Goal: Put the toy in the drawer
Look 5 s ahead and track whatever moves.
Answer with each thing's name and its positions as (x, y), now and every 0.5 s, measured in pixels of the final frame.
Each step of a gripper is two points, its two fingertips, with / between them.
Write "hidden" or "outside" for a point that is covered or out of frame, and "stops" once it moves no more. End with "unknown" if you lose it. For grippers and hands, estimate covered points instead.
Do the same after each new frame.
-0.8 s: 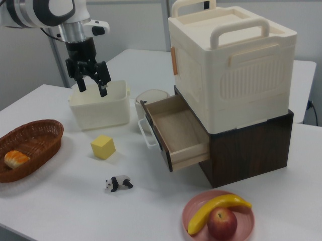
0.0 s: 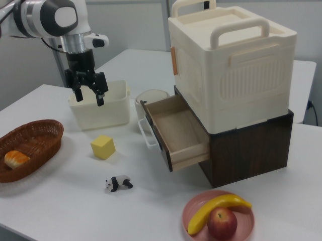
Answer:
panda toy: (119, 183) (119, 183) (119, 183) (119, 183) (119, 183) (119, 183) (119, 183) (118, 167) (118, 147) (122, 131) (140, 127)
gripper: (100, 105)/(81, 101) (98, 106)/(79, 102) (101, 117)/(82, 112) (106, 142)/(95, 132) (109, 168)/(102, 155) (120, 181)/(113, 169) (124, 185)/(116, 173) (126, 185)/(122, 180) (131, 164)/(126, 160) (120, 125)/(115, 120) (136, 102)/(131, 97)

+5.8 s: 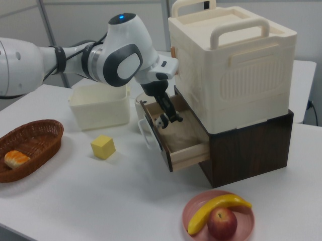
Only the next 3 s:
panda toy: (168, 119) (172, 128) (175, 130) (178, 131) stops
gripper: (174, 120)/(169, 114) (179, 130)/(174, 124) (181, 132)/(177, 126) (185, 129)/(180, 123) (185, 131)/(175, 119) (166, 104)/(154, 92) (118, 93)/(102, 86)

